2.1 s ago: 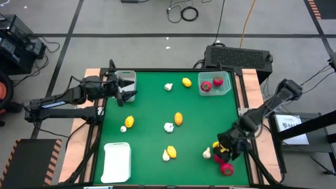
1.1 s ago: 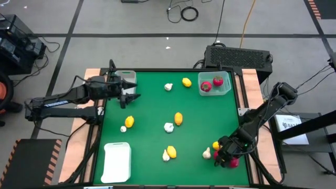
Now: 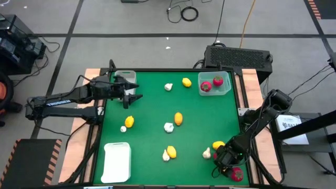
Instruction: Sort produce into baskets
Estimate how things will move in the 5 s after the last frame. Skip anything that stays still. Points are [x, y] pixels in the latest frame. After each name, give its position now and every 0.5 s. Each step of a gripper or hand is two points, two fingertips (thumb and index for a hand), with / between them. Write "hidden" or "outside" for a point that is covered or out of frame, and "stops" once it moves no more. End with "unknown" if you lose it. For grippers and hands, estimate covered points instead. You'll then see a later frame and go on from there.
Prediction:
red pomegranate: [236, 174] [237, 174] [237, 175] [239, 173] [231, 142] [220, 105] [214, 86] stops
robot's right gripper: [231, 173]/[238, 164] [235, 180]/[245, 172] [234, 181]/[243, 172] [236, 180]/[244, 172] [228, 149]/[237, 144] [216, 107]/[226, 104] [216, 90]/[225, 88] [213, 89]/[222, 86] [213, 88]/[224, 85] [212, 86]/[223, 84] [199, 85]/[209, 82]

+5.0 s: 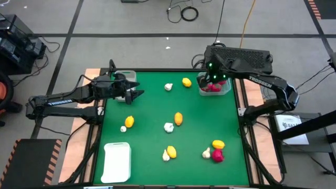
red pomegranate: [217, 155] [217, 155] [217, 155] [217, 155] hidden hidden hidden [217, 151] [209, 116] [207, 83] [208, 80]
robot's left gripper: [140, 84]/[144, 91] [140, 87]/[144, 97] [141, 90]/[143, 100] [142, 91]/[144, 99] [143, 92]/[145, 97] [143, 94]/[145, 100] [143, 93]/[145, 100] [143, 93]/[145, 99] [143, 92]/[145, 99] [143, 97]/[147, 106] [144, 94]/[148, 103]
robot's right gripper: [199, 85]/[209, 82] [202, 125]/[213, 121] [214, 153]/[229, 154] [211, 155]/[224, 150] [213, 155]/[224, 148] [214, 159]/[224, 151] [215, 161]/[225, 154] [215, 160]/[223, 154] [204, 118]/[213, 115] [202, 86]/[212, 85] [206, 79]/[215, 76]

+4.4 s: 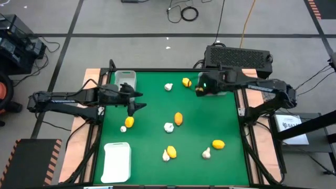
robot's left gripper: [143, 95]/[147, 105] [144, 96]/[148, 105] [145, 89]/[149, 98] [144, 88]/[149, 96] [142, 92]/[147, 101] [127, 105]/[135, 110] [126, 115]/[135, 121] [127, 119]/[136, 125] [128, 121]/[133, 125] [132, 96]/[137, 100] [124, 76]/[130, 79]
robot's right gripper: [202, 90]/[212, 89] [205, 79]/[214, 77] [205, 80]/[214, 76] [206, 80]/[215, 75] [199, 80]/[209, 76] [187, 97]/[196, 91] [184, 100]/[193, 94] [182, 99]/[190, 92] [182, 99]/[190, 92] [179, 97]/[187, 91] [177, 102]/[185, 95]

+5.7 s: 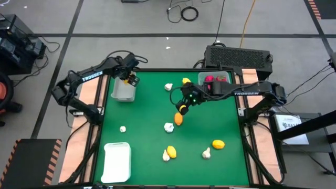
white garlic bulb: [166, 156] [166, 156] [166, 156] [166, 156] [166, 156] hidden hidden hidden [159, 154] stops
robot's left gripper: [124, 75]/[131, 79] [128, 79]/[136, 85] [155, 97]/[156, 107] [168, 118]/[166, 131] [181, 145]/[179, 159] [179, 149]/[176, 161] [177, 149]/[173, 160] [176, 147]/[172, 159] [175, 148]/[172, 158] [175, 140]/[173, 148] [152, 91]/[153, 99]
robot's right gripper: [176, 106]/[185, 98] [176, 107]/[185, 99] [176, 118]/[186, 113] [190, 144]/[199, 137] [201, 159]/[208, 147] [200, 163]/[206, 151] [200, 162]/[206, 149] [200, 161]/[206, 148] [200, 160]/[206, 148] [199, 159]/[205, 146] [191, 146]/[199, 136]

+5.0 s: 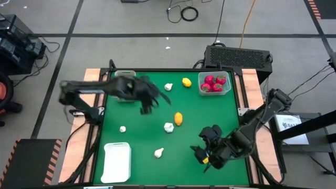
human hand: outside outside outside outside outside outside outside [177, 188]/[177, 178] [176, 188]/[175, 177] [174, 187]/[172, 176] [173, 187]/[170, 176]
robot's left gripper: [152, 91]/[153, 99] [128, 84]/[132, 90] [122, 85]/[128, 90] [121, 86]/[129, 90] [145, 84]/[151, 90] [163, 96]/[166, 104] [183, 83]/[184, 92] [187, 79]/[187, 88] [185, 79]/[185, 88] [182, 77]/[183, 86] [179, 80]/[181, 88]
robot's right gripper: [191, 146]/[199, 136] [180, 127]/[189, 120] [174, 114]/[183, 105] [179, 109]/[185, 98] [186, 114]/[192, 105] [193, 128]/[199, 121] [202, 133]/[206, 128] [214, 131]/[217, 128] [215, 127]/[218, 125] [213, 128]/[216, 125] [212, 126]/[215, 123]

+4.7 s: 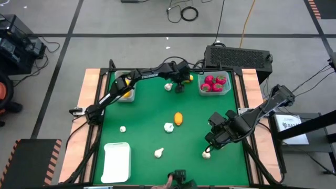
yellow lemon: [188, 78] [188, 78] [187, 78] [187, 78] [187, 78] [187, 79] [181, 84] [170, 92] [163, 98] [160, 102] [158, 106]
robot's left gripper: [181, 78]/[182, 87] [182, 77]/[183, 86] [164, 63]/[168, 72] [139, 61]/[146, 69] [129, 71]/[137, 78] [132, 77]/[139, 84] [130, 76]/[138, 83] [124, 81]/[132, 87] [148, 97]/[152, 96] [157, 107]/[160, 106] [158, 106]/[161, 106]
robot's right gripper: [213, 128]/[216, 125] [212, 125]/[214, 122] [199, 105]/[201, 102] [184, 80]/[187, 77] [182, 76]/[189, 70] [185, 82]/[191, 77] [184, 84]/[188, 81] [175, 90]/[178, 86] [161, 108]/[162, 102] [158, 112]/[160, 106] [157, 111]/[158, 105]

